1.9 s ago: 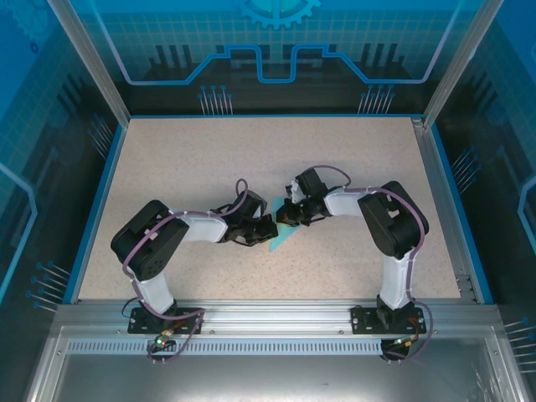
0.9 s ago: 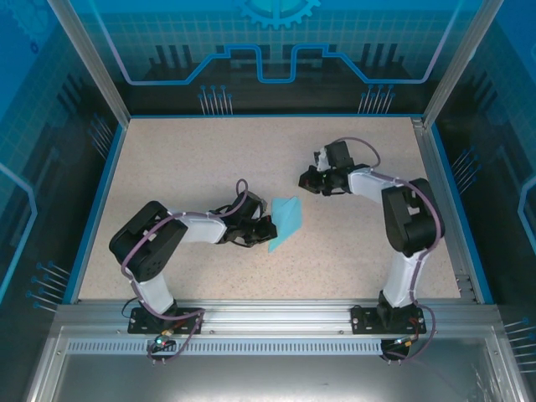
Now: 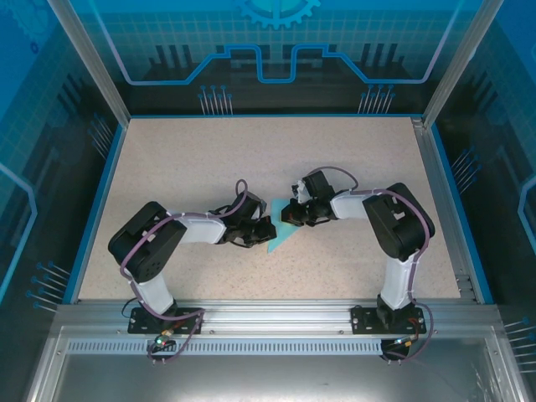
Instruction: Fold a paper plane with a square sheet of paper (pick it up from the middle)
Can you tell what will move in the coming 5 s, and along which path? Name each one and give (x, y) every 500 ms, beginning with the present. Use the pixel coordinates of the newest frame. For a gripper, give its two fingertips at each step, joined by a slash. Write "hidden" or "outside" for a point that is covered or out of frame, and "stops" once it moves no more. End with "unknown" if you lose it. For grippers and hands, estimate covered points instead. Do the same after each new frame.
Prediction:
robot's left gripper: (274, 237)/(274, 237) (274, 237)/(274, 237) (273, 238)/(273, 238) (273, 238)/(273, 238) (272, 238)/(273, 238) (265, 241)/(268, 240) (276, 235)/(280, 233) (269, 246)/(272, 244) (264, 248)/(268, 247) (271, 249)/(275, 247) (262, 260)/(266, 259)
robot's right gripper: (282, 220)/(282, 220) (292, 205)/(292, 205) (301, 193)/(301, 193) (285, 201)/(285, 201) (282, 215)/(282, 215) stops

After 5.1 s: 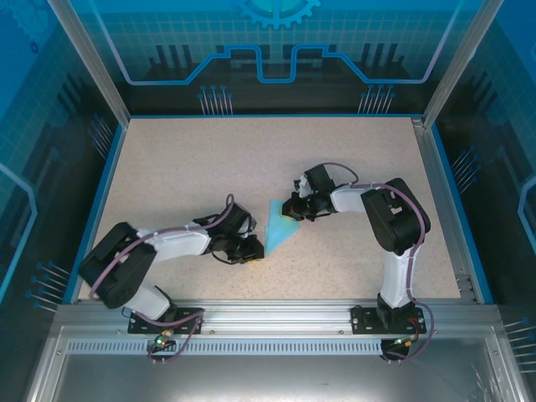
robot's left gripper: (259, 258)/(263, 257) (257, 234)/(267, 232) (269, 227)/(277, 225) (270, 230)/(274, 229) stops
robot's right gripper: (282, 216)/(282, 216) (281, 215)/(281, 215) (281, 215)/(281, 215) (283, 215)/(283, 215) (290, 208)/(293, 209) (297, 221)/(302, 224) (296, 222)/(302, 225) (290, 219)/(295, 223) (287, 219)/(292, 223) (284, 216)/(288, 219) (284, 216)/(286, 218)

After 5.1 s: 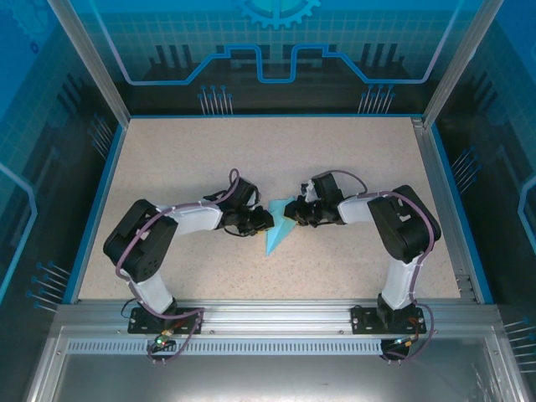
light blue folded paper: (281, 221) (282, 215) (300, 204) (302, 209) (273, 221) (271, 221) (272, 222) (275, 223) stops
robot's left gripper: (267, 229)/(272, 226) (261, 225)/(266, 223) (243, 221)/(249, 218) (219, 223)/(229, 217) (209, 227)/(221, 220) (224, 230)/(237, 223) (235, 229)/(246, 223) (236, 230)/(248, 223) (242, 227)/(253, 220) (248, 226)/(259, 219) (250, 227)/(262, 220)
robot's right gripper: (283, 215)/(286, 217) (282, 209)/(282, 209) (300, 184)/(300, 184) (300, 196)/(302, 196) (247, 222)/(266, 213) (288, 196)/(307, 198) (267, 210)/(274, 211) (274, 213)/(280, 215) (284, 206)/(289, 208) (284, 224)/(287, 224) (286, 231)/(288, 232)

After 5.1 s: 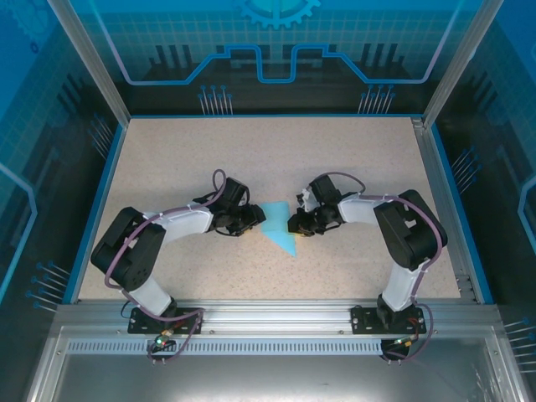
light blue folded paper: (278, 225) (279, 225) (279, 224) (279, 224) (278, 224) (278, 218) (277, 214) (276, 214) (277, 219) stops
robot's left gripper: (251, 227)/(262, 220) (253, 229)/(264, 221) (253, 228)/(264, 221) (253, 229)/(264, 221) (253, 229)/(264, 221) (250, 222)/(260, 214) (257, 211)/(265, 201) (262, 206)/(266, 201) (264, 207)/(265, 206) (265, 215)/(265, 215) (265, 213)/(265, 213)
robot's right gripper: (288, 231)/(290, 232) (290, 232)/(292, 233) (290, 225)/(299, 227) (285, 230)/(295, 232) (281, 226)/(287, 227) (287, 226)/(288, 226) (283, 217)/(284, 217) (282, 217)/(283, 217) (282, 221)/(285, 223) (293, 219)/(305, 222) (275, 243)/(289, 234)

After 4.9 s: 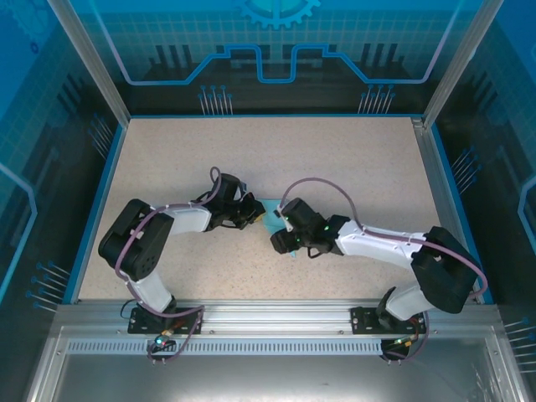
robot's left gripper: (265, 213)/(265, 213) (264, 214)/(265, 214) (264, 214)/(264, 213) (264, 214)/(264, 214) (257, 218)/(265, 210) (245, 223)/(260, 210) (254, 216)/(258, 212) (254, 218)/(254, 218) (248, 218)/(257, 211) stops
robot's right gripper: (277, 240)/(291, 232) (276, 248)/(285, 239) (280, 245)/(286, 239) (282, 243)/(285, 240) (280, 243)/(281, 242) (277, 241)/(278, 239) (276, 243)/(278, 241) (277, 244)/(280, 241) (283, 244)/(285, 243) (284, 237)/(286, 236) (279, 240)/(280, 239)

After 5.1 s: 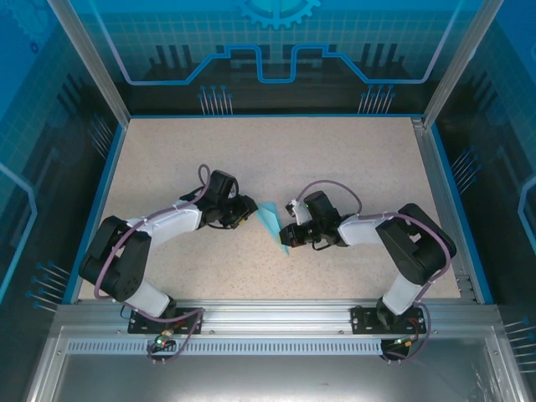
robot's left gripper: (246, 218)/(255, 211) (246, 219)/(254, 212) (249, 218)/(257, 211) (253, 219)/(261, 212) (255, 218)/(264, 212) (257, 217)/(265, 211) (266, 218)/(274, 212) (271, 217)/(279, 211) stops

